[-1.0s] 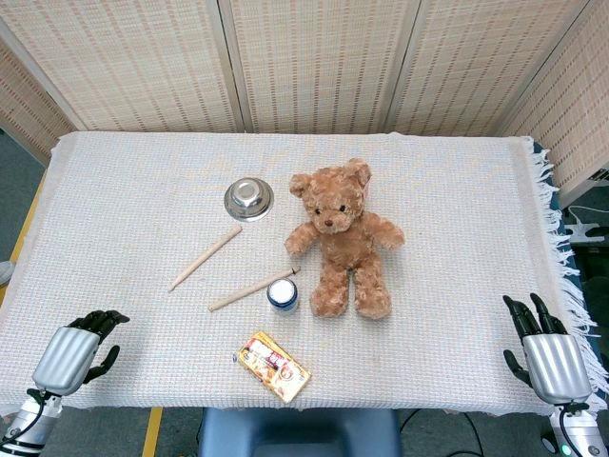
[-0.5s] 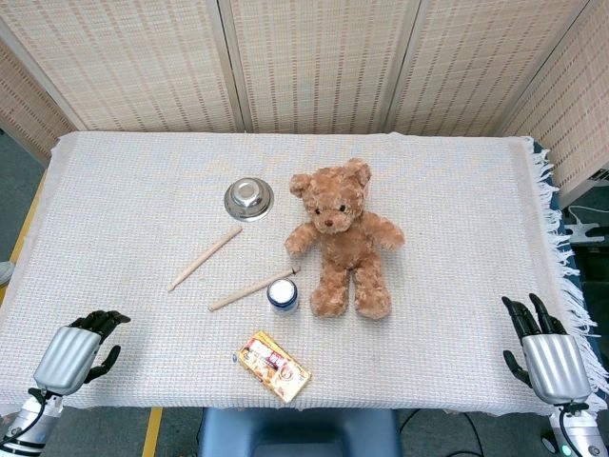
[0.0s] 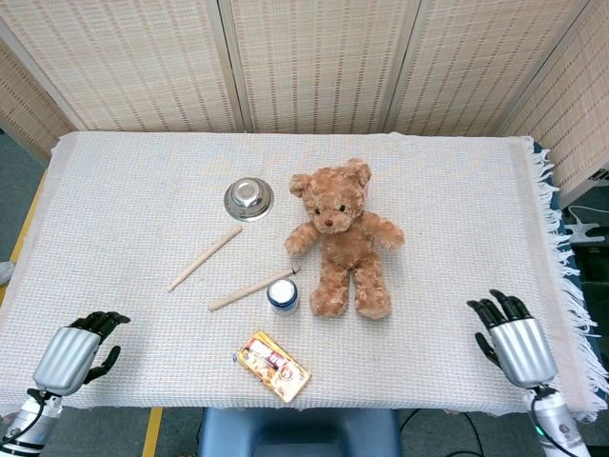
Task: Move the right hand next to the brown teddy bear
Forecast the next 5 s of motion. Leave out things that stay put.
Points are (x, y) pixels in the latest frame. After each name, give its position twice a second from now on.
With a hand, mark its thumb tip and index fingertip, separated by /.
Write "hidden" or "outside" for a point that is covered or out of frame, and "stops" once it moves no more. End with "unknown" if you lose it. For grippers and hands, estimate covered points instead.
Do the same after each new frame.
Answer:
right robot hand: (478, 333)/(468, 303) (437, 294)/(425, 266) (418, 281)/(404, 252) (402, 268)/(391, 240) (395, 251)/(386, 222) (395, 252)/(387, 225) (400, 247)/(393, 218) (403, 255)/(397, 227) (406, 244)/(400, 215) (407, 252)/(401, 224) (409, 244)/(402, 215)

